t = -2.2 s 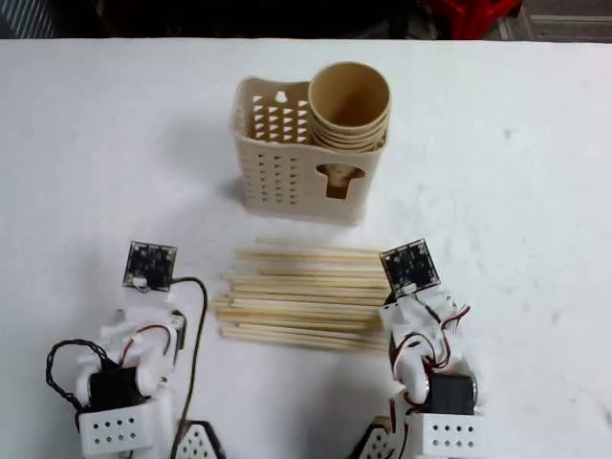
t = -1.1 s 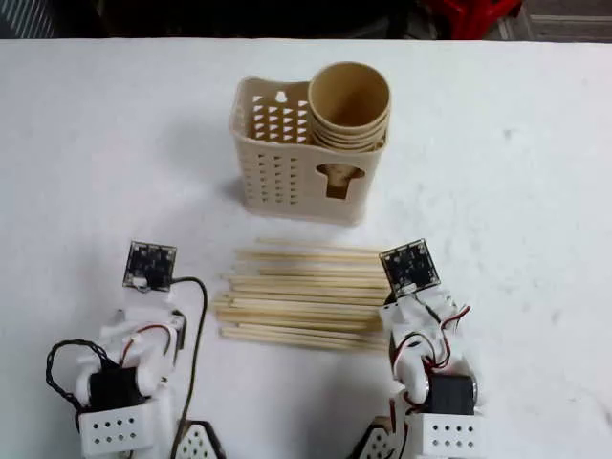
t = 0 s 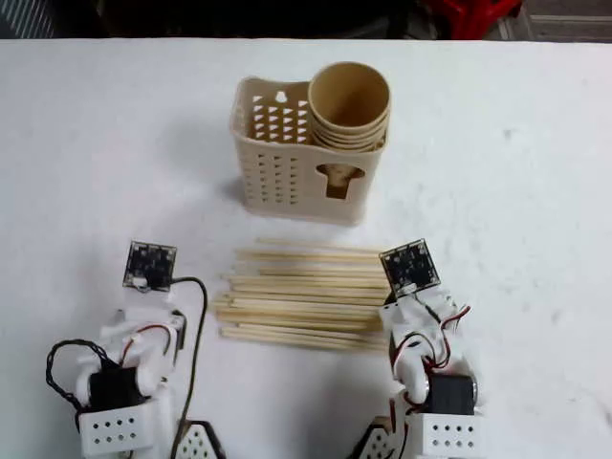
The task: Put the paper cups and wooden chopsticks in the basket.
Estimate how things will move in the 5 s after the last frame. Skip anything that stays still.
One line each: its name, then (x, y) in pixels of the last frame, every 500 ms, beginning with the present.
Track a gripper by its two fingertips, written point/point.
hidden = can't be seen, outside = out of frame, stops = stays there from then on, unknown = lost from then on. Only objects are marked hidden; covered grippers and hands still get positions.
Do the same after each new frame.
left gripper: (151, 356)/(161, 358) (151, 356)/(161, 358) (151, 356)/(161, 358) (151, 356)/(161, 358) (151, 356)/(161, 358) (154, 356)/(164, 358) (161, 356)/(171, 358) (138, 351)/(148, 352) (126, 346)/(135, 347) (114, 324)/(123, 326) (119, 248)/(129, 248)
right gripper: (404, 354)/(414, 351) (404, 354)/(414, 351) (404, 354)/(414, 351) (404, 354)/(414, 351) (404, 354)/(414, 351) (404, 354)/(414, 351) (401, 354)/(411, 351) (399, 354)/(409, 350) (408, 345)/(418, 340) (389, 301)/(400, 293) (318, 302)/(324, 286)

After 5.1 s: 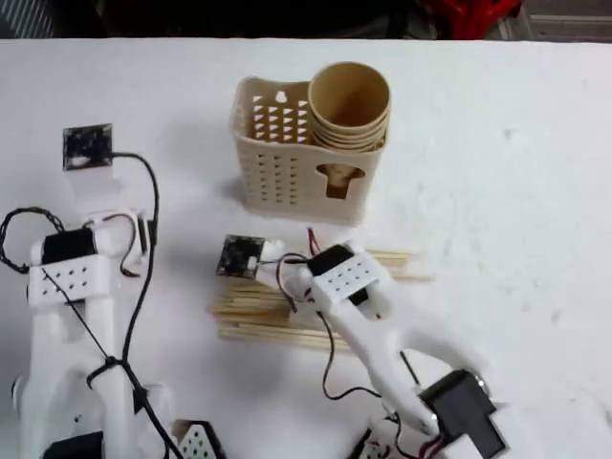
wooden chopstick: (321, 281) (321, 283) (323, 281) (323, 279) (322, 276) (320, 266) (313, 225) (306, 183) (283, 85) (263, 65) (258, 69)
right gripper: (304, 302)/(309, 284) (302, 293)/(308, 276) (312, 279)/(319, 266) (307, 275)/(314, 264) (303, 272)/(308, 262) (299, 261)/(304, 253) (297, 220)/(304, 214) (296, 179)/(303, 174) (271, 64)/(282, 64) (247, 39)/(259, 41) (242, 45)/(253, 44)

